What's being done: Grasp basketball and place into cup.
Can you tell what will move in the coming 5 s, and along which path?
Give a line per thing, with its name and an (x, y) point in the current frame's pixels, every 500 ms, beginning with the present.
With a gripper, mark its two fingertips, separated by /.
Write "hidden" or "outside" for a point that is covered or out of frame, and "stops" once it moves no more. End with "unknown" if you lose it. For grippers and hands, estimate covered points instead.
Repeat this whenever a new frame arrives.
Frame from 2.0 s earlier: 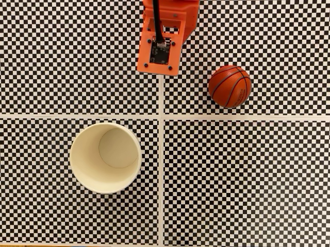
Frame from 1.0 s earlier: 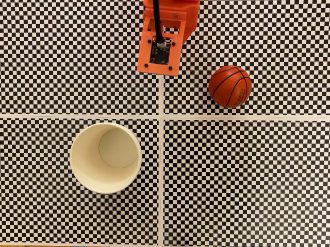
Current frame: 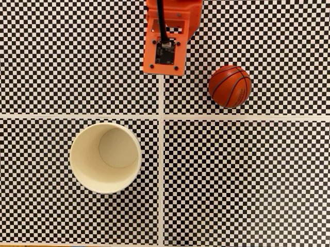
orange robot gripper: (164, 56)/(169, 57) (164, 56)/(168, 57) (163, 56)/(167, 57) (163, 60)/(167, 60) (173, 70)/(178, 70) (190, 84)/(198, 84) (189, 89)/(199, 87) (172, 91)/(206, 85) (159, 97)/(226, 84) (169, 100)/(242, 80) (175, 100)/(249, 78)

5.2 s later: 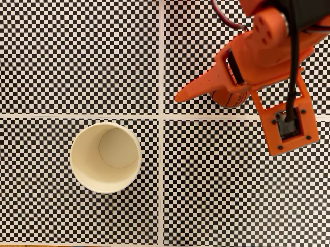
small orange basketball: (230, 86) (230, 86) (231, 86) (232, 85) (232, 85) (231, 85) (229, 85) (227, 86) (223, 79) (221, 80) (199, 88)
orange robot gripper: (176, 100)/(249, 77) (175, 101)/(247, 79) (178, 99)/(248, 78) (187, 97)/(249, 78) (197, 94)/(250, 78) (203, 93)/(249, 78) (207, 92)/(248, 79) (210, 90)/(246, 81) (206, 83)/(242, 74) (201, 83)/(241, 77) (176, 90)/(223, 86)

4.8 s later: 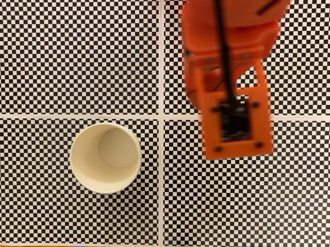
small orange basketball: (211, 86) (183, 91) (163, 97) (141, 111) (125, 127) (111, 142) (96, 158) (97, 159) (101, 156) (106, 154) (109, 154)
orange robot gripper: (190, 89)/(234, 83) (158, 92)/(209, 90) (136, 96)/(189, 99) (114, 108)/(167, 115) (98, 123)/(150, 130) (84, 137)/(134, 145) (70, 152)/(118, 160) (70, 153)/(117, 162) (73, 150)/(121, 161) (77, 148)/(125, 160) (79, 141)/(130, 150)

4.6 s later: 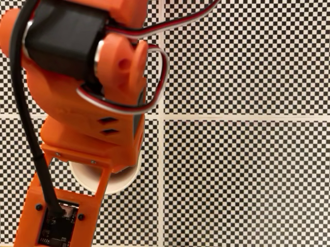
orange robot gripper: (77, 147)/(125, 160) (79, 140)/(131, 148) (81, 133)/(137, 136) (121, 62)/(167, 64) (137, 49)/(176, 49) (150, 61)/(176, 61) (162, 75)/(175, 75) (165, 70)/(171, 70) (163, 62)/(168, 62) (167, 57)/(171, 57) (167, 57)/(171, 57)

